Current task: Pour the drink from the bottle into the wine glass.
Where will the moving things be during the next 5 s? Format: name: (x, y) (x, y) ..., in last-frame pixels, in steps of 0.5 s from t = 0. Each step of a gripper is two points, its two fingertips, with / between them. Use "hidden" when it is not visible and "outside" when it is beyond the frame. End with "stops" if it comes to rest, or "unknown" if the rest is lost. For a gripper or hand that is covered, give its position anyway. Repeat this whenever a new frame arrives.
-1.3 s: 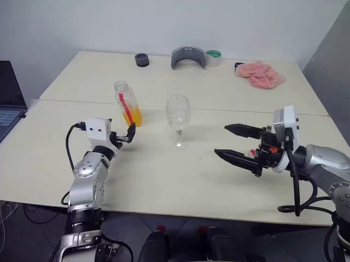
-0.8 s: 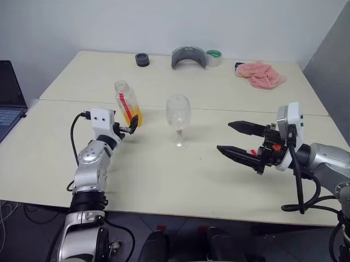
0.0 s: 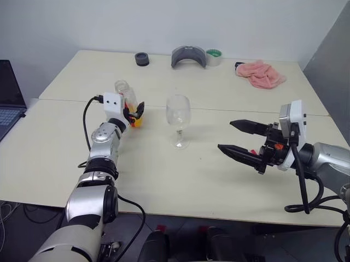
clear juice bottle with red stripe: (128, 105) (134, 94) (139, 85) (144, 82) (148, 78) (150, 77) (151, 75) (152, 74) (152, 73) stops
left gripper: (121, 99)/(144, 102) (126, 90)/(145, 95) (133, 79)/(149, 89) (144, 73)/(151, 87) (155, 67)/(153, 85) (160, 67)/(154, 84) (161, 66)/(153, 83) (163, 65)/(153, 82) (164, 64)/(153, 81) (164, 64)/(152, 80) (163, 66)/(150, 80)
right gripper: (229, 123)/(218, 145) (230, 113)/(216, 135) (229, 105)/(213, 126) (226, 102)/(210, 123) (224, 99)/(207, 120) (223, 98)/(205, 118) stops

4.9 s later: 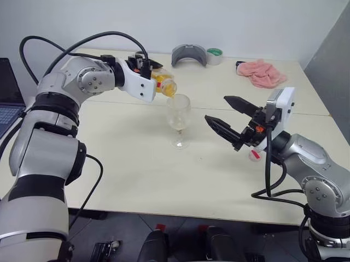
clear juice bottle with red stripe: (151, 71) (151, 70) (151, 68) (151, 66) (151, 65) (151, 61) (148, 54) (125, 41) (121, 92) (125, 100) (129, 108)
left gripper: (163, 66)/(150, 81) (162, 63)/(149, 78) (162, 61)/(149, 76) (161, 58)/(148, 74) (161, 57)/(148, 73) (162, 52)/(149, 69) (155, 43)/(154, 60) (114, 40)/(138, 41) (112, 92)/(131, 89) (115, 99)/(138, 98) (119, 105)/(144, 107)
right gripper: (224, 97)/(205, 116) (224, 98)/(205, 116) (225, 98)/(205, 117) (225, 99)/(206, 117) (225, 99)/(206, 117) (224, 99)/(206, 117) (223, 101)/(205, 120) (219, 114)/(204, 138) (220, 131)/(210, 159) (219, 127)/(207, 154) (218, 123)/(205, 149)

